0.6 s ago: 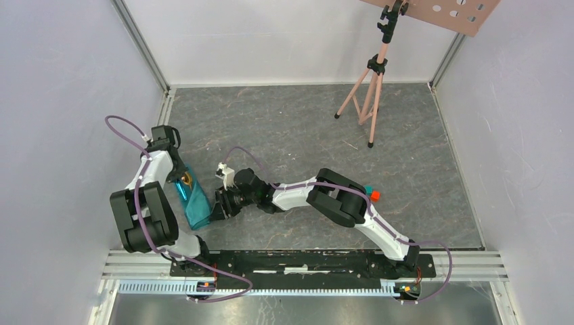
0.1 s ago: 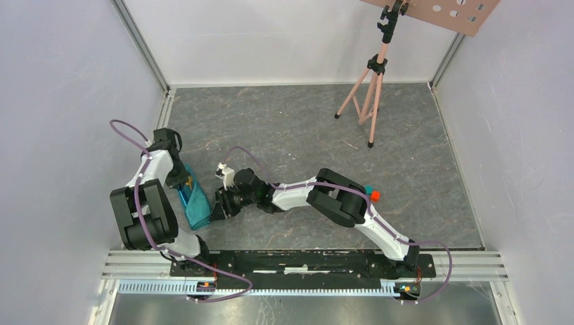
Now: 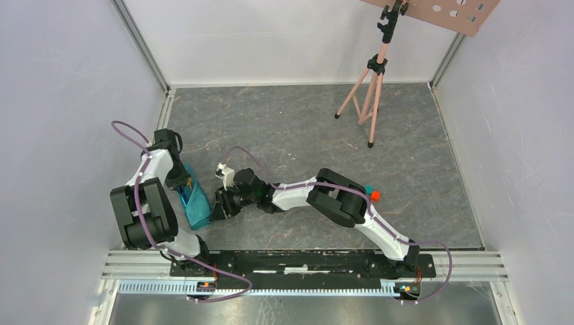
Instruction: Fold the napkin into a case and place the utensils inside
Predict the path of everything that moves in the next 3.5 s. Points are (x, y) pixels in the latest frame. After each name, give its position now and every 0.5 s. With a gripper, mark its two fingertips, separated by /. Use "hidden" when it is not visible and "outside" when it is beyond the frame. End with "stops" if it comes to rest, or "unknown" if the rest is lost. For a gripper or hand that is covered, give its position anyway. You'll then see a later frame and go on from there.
robot's left gripper: (180, 189)/(180, 189) (181, 194)/(181, 194) (185, 198)/(185, 198) (188, 200)/(188, 200) (173, 189)/(185, 181) (170, 183)/(186, 172) (216, 142)/(236, 139) (181, 100)/(204, 120)
robot's right gripper: (211, 219)/(215, 216) (211, 219)/(215, 216) (211, 219)/(215, 215) (211, 219)/(215, 215) (211, 218)/(215, 215) (210, 217)/(218, 210) (267, 183)/(283, 166) (346, 129)/(375, 106)

